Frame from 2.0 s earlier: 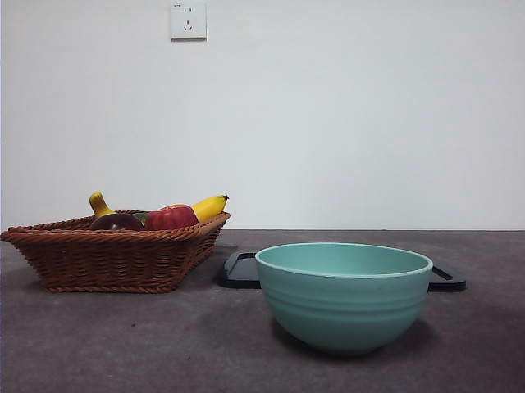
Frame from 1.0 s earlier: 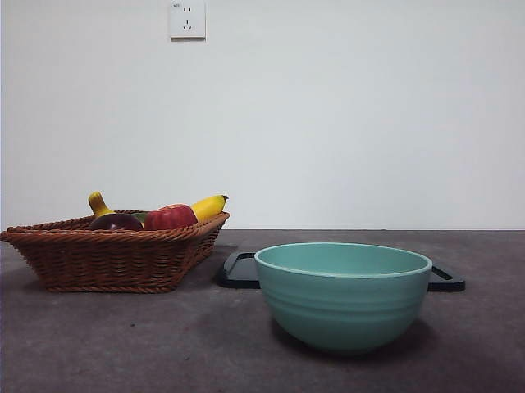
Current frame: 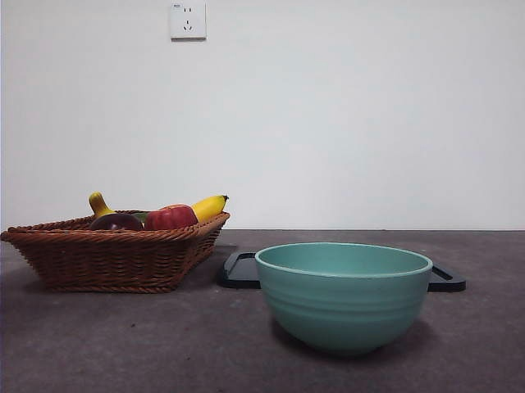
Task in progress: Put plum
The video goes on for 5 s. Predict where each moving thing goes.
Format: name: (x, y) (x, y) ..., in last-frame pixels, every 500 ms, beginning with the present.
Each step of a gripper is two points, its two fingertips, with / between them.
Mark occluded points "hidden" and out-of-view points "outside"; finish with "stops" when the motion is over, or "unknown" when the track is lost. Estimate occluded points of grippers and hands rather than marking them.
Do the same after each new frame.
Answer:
dark red plum: (116, 237) (116, 237) (116, 237) (116, 237) (116, 237) (116, 237) (116, 237) (116, 237) (116, 237) (152, 214) (258, 145)
left gripper: outside outside outside outside (40, 102)/(91, 72) (72, 158)/(122, 143) (92, 200)/(140, 191) (91, 237)/(137, 236) (92, 243)/(138, 244) (131, 221)/(174, 216) (232, 159)/(280, 136)

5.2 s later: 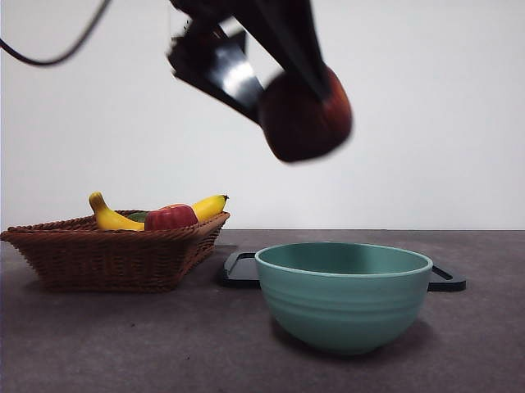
dark red plum: (305, 114) (332, 256) (346, 286) (347, 287) (347, 287) (347, 287) (347, 287) (347, 287) (347, 287) (348, 285) (338, 171)
teal bowl: (344, 297) (344, 297) (344, 297) (344, 297) (344, 297) (344, 297) (344, 297) (344, 297) (344, 297) (345, 295) (333, 179)
left gripper: (276, 131)/(328, 100) (304, 252)/(354, 258) (304, 268)/(358, 282) (312, 157)/(371, 147) outside (90, 103)/(127, 12) (98, 94)/(137, 0) (100, 92)/(139, 0) stops
right gripper: outside outside outside outside outside outside outside (426, 168)/(473, 197) (377, 256)/(409, 261) (386, 270)/(396, 272) (371, 166)/(377, 168)

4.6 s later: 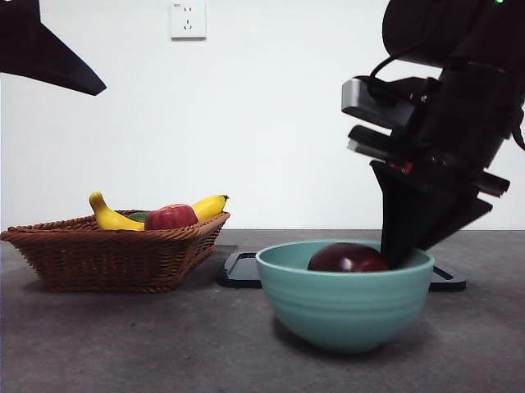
dark red plum: (349, 285) (336, 156) (336, 234) (332, 241) stops
teal bowl: (345, 295) (331, 164) (332, 240) (329, 248) stops
left gripper: (102, 92)/(140, 0) (102, 92)/(140, 0) (100, 92)/(139, 0) (100, 93)/(139, 0) (100, 93)/(139, 0) (101, 92)/(140, 0) (105, 88)/(144, 0) (192, 80)/(242, 18) (286, 140)/(335, 111) (298, 176)/(347, 161) (308, 206)/(357, 203)
right gripper: (387, 271)/(395, 273) (369, 152)/(374, 154) (367, 227)/(372, 228) (359, 220)/(380, 223) (393, 18)/(417, 33) (484, 44)/(507, 70) (489, 46)/(512, 72) (489, 46)/(512, 72) (489, 46)/(512, 72) (494, 49)/(517, 75) (498, 52)/(521, 78)

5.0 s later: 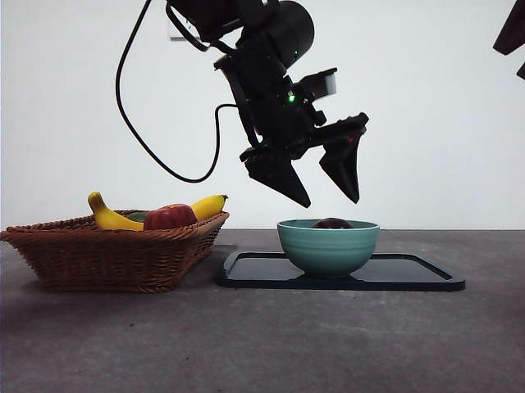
dark red plum: (332, 241) (332, 241) (334, 241) (335, 241) (297, 109) (175, 31) (128, 163) (114, 227) (118, 237) stops
left gripper: (308, 206)/(357, 203) (314, 234)/(361, 236) (316, 236)/(355, 239) (318, 237)/(354, 238) (279, 108)/(313, 95) (157, 29)/(189, 10) (109, 159)/(145, 149) (99, 222)/(133, 221) (97, 233)/(139, 235) (97, 148)/(145, 133) (82, 83)/(121, 25)
right gripper: (498, 52)/(521, 78) (500, 52)/(523, 79) (502, 54)/(523, 81) (503, 55)/(523, 81) (506, 47)/(523, 72) (514, 27)/(523, 52) stops

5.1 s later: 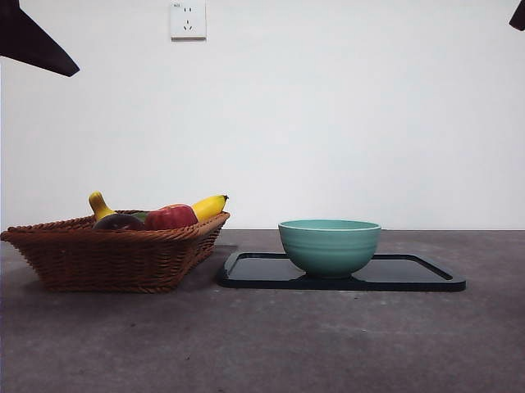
teal bowl: (330, 248) (330, 248) (330, 248) (330, 248) (332, 228) (344, 131) (345, 155) (343, 268) (337, 296) stops
right gripper: (514, 27)/(523, 52) (441, 60)/(472, 82) (367, 164)/(402, 176) (365, 224)/(382, 227) (370, 214)/(375, 215) (387, 112)/(392, 114) (393, 128)/(400, 129) (388, 236)/(395, 238) (379, 227)/(399, 231) (388, 125)/(431, 143) (456, 10)/(490, 53)

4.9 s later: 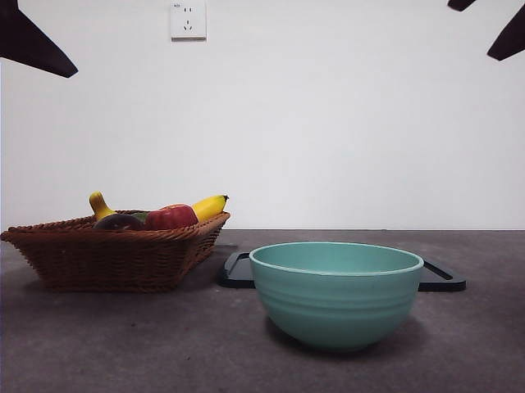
left gripper: (74, 74)/(109, 0) (83, 50)/(98, 23) (89, 39)/(97, 30) outside outside outside outside outside outside outside outside
right gripper: (454, 7)/(492, 56) (465, 21)/(482, 41) (468, 26)/(476, 34) (467, 25)/(475, 34) (467, 25)/(475, 34) (467, 25)/(475, 34) (467, 25)/(475, 34) (465, 23)/(474, 31) outside outside outside

